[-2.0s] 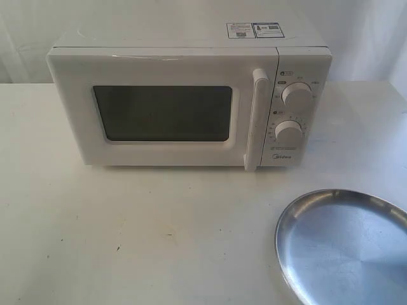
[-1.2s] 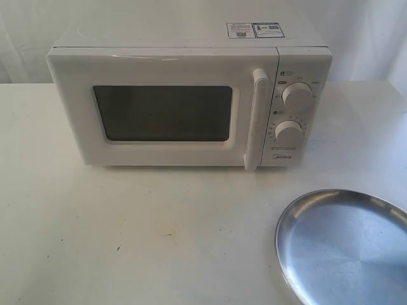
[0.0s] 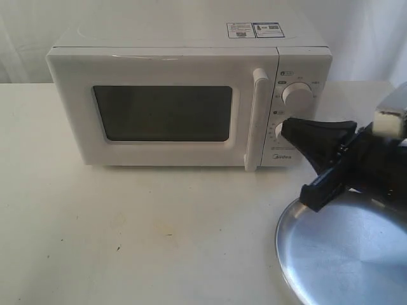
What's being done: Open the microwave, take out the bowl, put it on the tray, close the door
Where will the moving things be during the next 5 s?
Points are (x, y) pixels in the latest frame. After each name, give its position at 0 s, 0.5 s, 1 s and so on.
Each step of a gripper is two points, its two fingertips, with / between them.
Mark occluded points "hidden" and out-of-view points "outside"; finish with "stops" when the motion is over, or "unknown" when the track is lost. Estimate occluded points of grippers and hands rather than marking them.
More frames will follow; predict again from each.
white microwave door: (164, 108) (164, 108) (164, 108) (164, 108) (164, 108) (163, 115) (160, 130) (160, 130) (161, 130) (155, 138) (126, 165)
robot's right gripper: (283, 127)/(283, 127) (266, 136)/(266, 136) (279, 129)/(279, 129) (260, 146)/(274, 129) (241, 135)/(256, 116) (236, 145)/(240, 137) (224, 174)/(226, 165) (244, 191)/(252, 170) (290, 124)/(290, 124) (253, 136)/(253, 135) (225, 165)/(225, 165)

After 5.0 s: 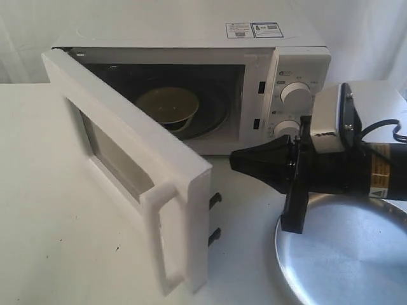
white microwave door: (129, 164) (84, 185) (51, 182) (46, 179) (46, 180) stops
cream bowl: (167, 110) (167, 110) (167, 110) (167, 110) hidden hidden hidden hidden hidden hidden (362, 248)
robot's right gripper: (227, 163)/(227, 163) (194, 153)/(195, 153) (167, 143)/(183, 123) (163, 135)/(174, 111) (149, 130)/(159, 105) (154, 144)/(162, 120) (159, 132)/(160, 129) (182, 154)/(185, 151) (291, 247)/(294, 245) (332, 256)/(335, 254) (321, 266)/(334, 258)

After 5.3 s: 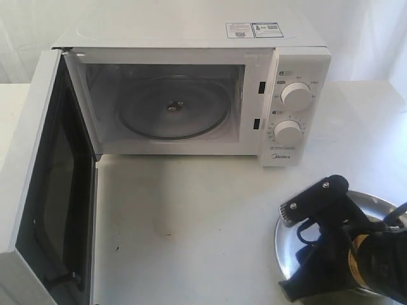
white microwave door: (49, 182) (49, 182) (49, 182) (49, 182) (50, 182) (163, 108) stops
robot's right gripper: (301, 263)/(328, 246) (202, 136)/(203, 135) (26, 72)/(26, 72) outside outside outside (164, 80)/(164, 80) (277, 116)/(277, 116) outside outside outside

